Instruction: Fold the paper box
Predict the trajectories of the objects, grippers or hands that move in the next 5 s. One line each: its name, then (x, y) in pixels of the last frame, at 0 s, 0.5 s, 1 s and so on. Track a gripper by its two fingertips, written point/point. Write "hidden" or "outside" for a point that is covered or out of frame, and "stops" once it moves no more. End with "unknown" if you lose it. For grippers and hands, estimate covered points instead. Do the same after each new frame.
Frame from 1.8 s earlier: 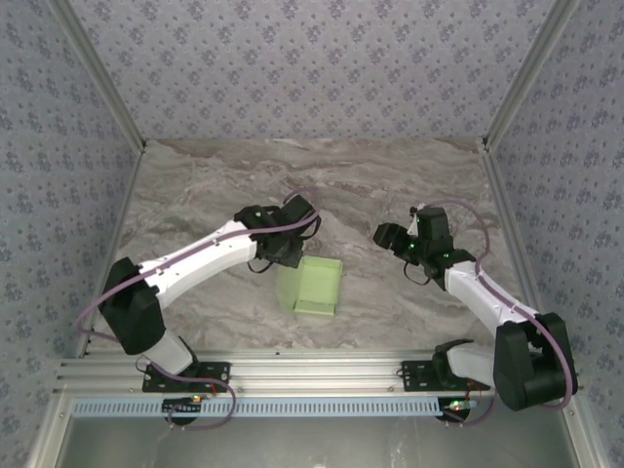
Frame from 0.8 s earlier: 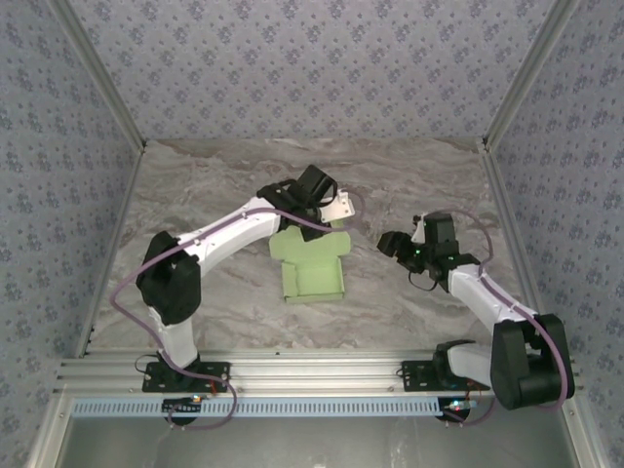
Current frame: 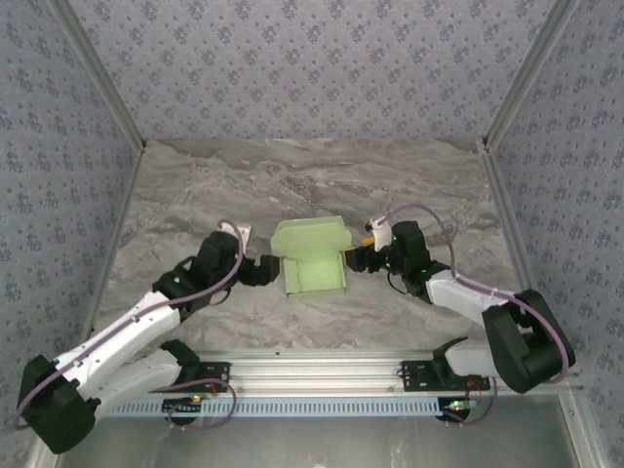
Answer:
light green paper box: (313, 255) (313, 255) (313, 254) (312, 252) (312, 250) (314, 248) (316, 245) (318, 242) (317, 243) (314, 244) (310, 243)
robot's left gripper: (244, 256)/(275, 260) (266, 282)/(289, 277) (277, 269)/(294, 266) (272, 271)/(286, 270) (281, 272)/(283, 272) (287, 264)/(288, 264) (300, 256)/(301, 256) (301, 254)/(303, 254) (293, 249)/(302, 250) (287, 250)/(299, 250) (297, 252)/(299, 252)
robot's right gripper: (346, 251)/(363, 243) (345, 248)/(362, 240) (351, 250)/(369, 244) (352, 250)/(370, 245) (354, 251)/(371, 245) (349, 255)/(366, 253) (347, 253)/(361, 259) (337, 251)/(345, 257) (335, 253)/(343, 257) (332, 255)/(340, 258) (328, 258)/(336, 261)

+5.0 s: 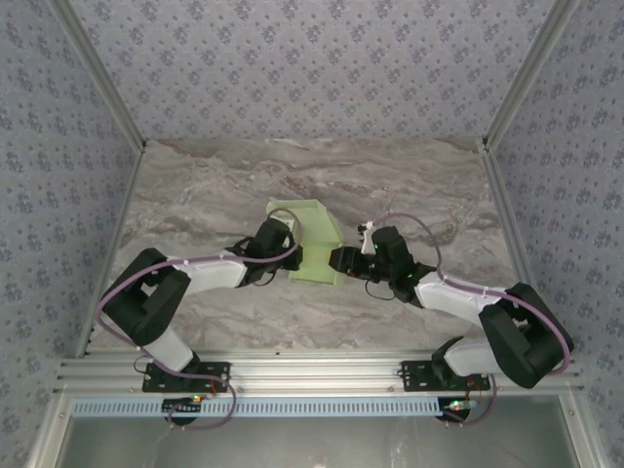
light green paper box: (310, 243) (311, 243) (312, 244) (318, 240) (318, 223) (316, 214) (311, 215) stops
robot's left gripper: (297, 252)/(299, 252) (298, 252)/(302, 253) (292, 256)/(305, 259) (261, 256)/(289, 258) (260, 246)/(278, 245) (275, 240)/(285, 236) (278, 233)/(285, 233) (281, 233)/(284, 233) (277, 232)/(286, 232) (276, 222)/(283, 220) (279, 213)/(282, 211)
robot's right gripper: (328, 258)/(336, 261) (327, 260)/(336, 263) (329, 259)/(338, 263) (341, 243)/(349, 246) (342, 220)/(345, 222) (331, 217)/(332, 218) stops

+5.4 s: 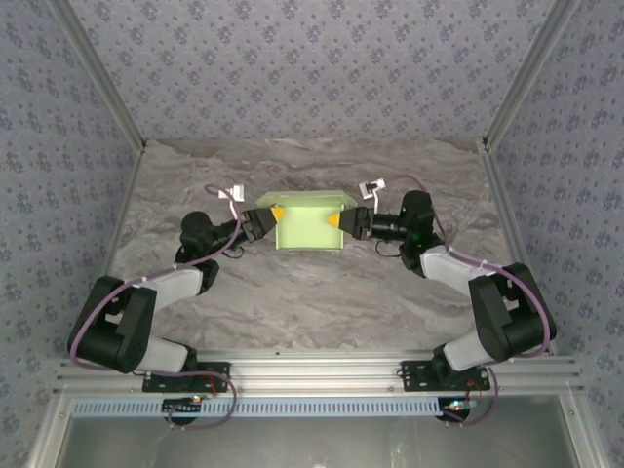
light green paper box: (309, 219) (306, 226) (304, 233) (301, 240) (316, 238) (319, 242) (319, 242) (315, 239) (310, 238) (309, 244) (310, 249)
robot's left gripper: (281, 211)/(283, 211) (281, 211)/(286, 212) (265, 230)/(284, 231) (240, 243)/(264, 243) (239, 248)/(265, 250) (250, 241)/(276, 248) (263, 220)/(287, 227) (282, 219)/(287, 221) (284, 222)/(285, 222) (283, 229)/(283, 229) (282, 234)/(282, 234)
robot's right gripper: (327, 220)/(329, 222) (327, 220)/(328, 222) (320, 240)/(324, 244) (317, 246)/(325, 254) (337, 241)/(348, 247) (350, 243)/(366, 244) (353, 233)/(369, 227) (345, 223)/(350, 221) (335, 231)/(339, 229) (332, 237)/(336, 235) (325, 246)/(331, 244)

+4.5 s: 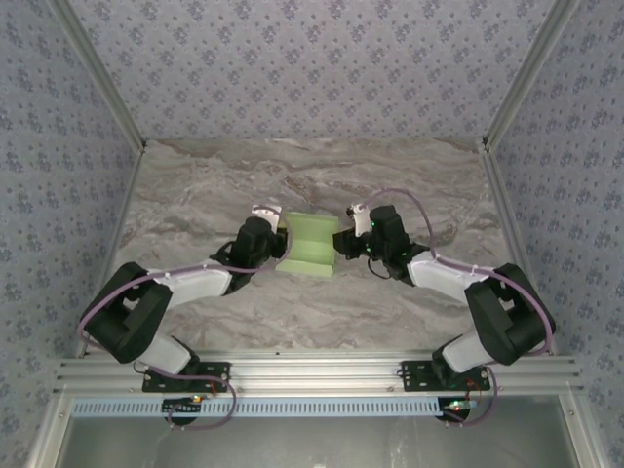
robot's left gripper: (283, 229)/(283, 229) (282, 234)/(282, 234) (283, 241)/(283, 241) (290, 242)/(291, 242) (276, 240)/(276, 240) (267, 230)/(268, 230) (279, 225)/(280, 225) (285, 224)/(286, 224) (283, 221)/(284, 221) (281, 227)/(282, 227) (280, 236)/(282, 236)
robot's right gripper: (332, 237)/(336, 235) (325, 246)/(331, 244) (333, 263)/(341, 259) (349, 258)/(360, 256) (365, 242)/(379, 244) (351, 226)/(363, 230) (353, 210)/(361, 225) (342, 211)/(345, 227) (332, 224)/(336, 236) (330, 227)/(334, 238) (330, 232)/(335, 241)

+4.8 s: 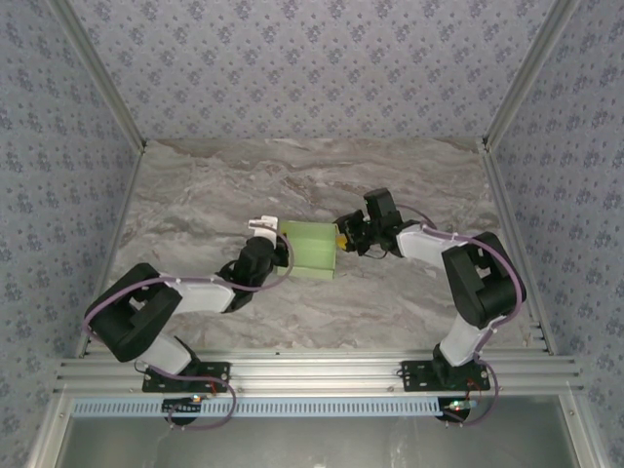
robot's left gripper: (281, 234)/(282, 234) (278, 236)/(280, 236) (271, 228)/(273, 228) (275, 229)/(277, 229) (273, 234)/(275, 235) (277, 250)/(279, 251) (275, 247)/(285, 249) (271, 246)/(285, 249) (253, 253)/(270, 255) (217, 247)/(241, 241) (258, 234)/(277, 230)
robot's right gripper: (331, 230)/(335, 239) (329, 231)/(336, 243) (326, 224)/(334, 240) (321, 226)/(327, 242) (320, 233)/(326, 246) (329, 242)/(337, 259) (350, 235)/(360, 253) (350, 228)/(365, 244) (347, 222)/(364, 238) (331, 227)/(349, 241) (328, 234)/(346, 246)

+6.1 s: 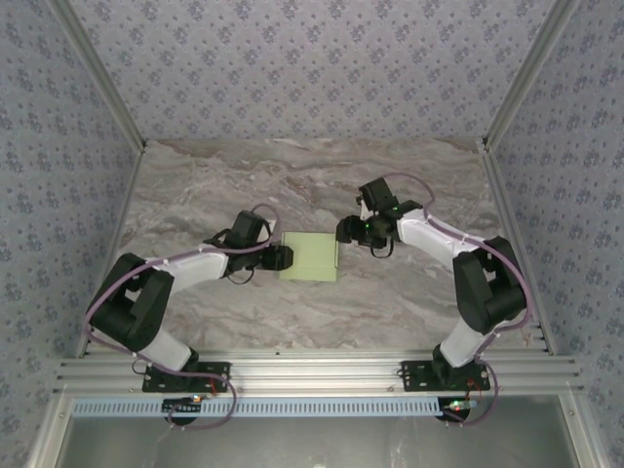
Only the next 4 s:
light green paper box: (309, 256) (306, 258) (305, 258) (303, 254) (295, 245) (296, 244) (308, 248) (314, 250) (315, 249)
robot's left gripper: (272, 258)/(289, 258) (257, 251)/(272, 249) (269, 253)/(280, 251) (276, 250)/(279, 249) (270, 254)/(273, 253) (268, 259)/(272, 257) (268, 259)/(272, 258) (282, 240)/(293, 238) (279, 248)/(287, 246)
robot's right gripper: (341, 237)/(360, 241) (346, 244)/(366, 248) (347, 244)/(366, 249) (344, 244)/(362, 249) (324, 237)/(340, 254) (315, 220)/(334, 231) (296, 225)/(324, 225) (337, 225)/(361, 233) (337, 225)/(358, 235)

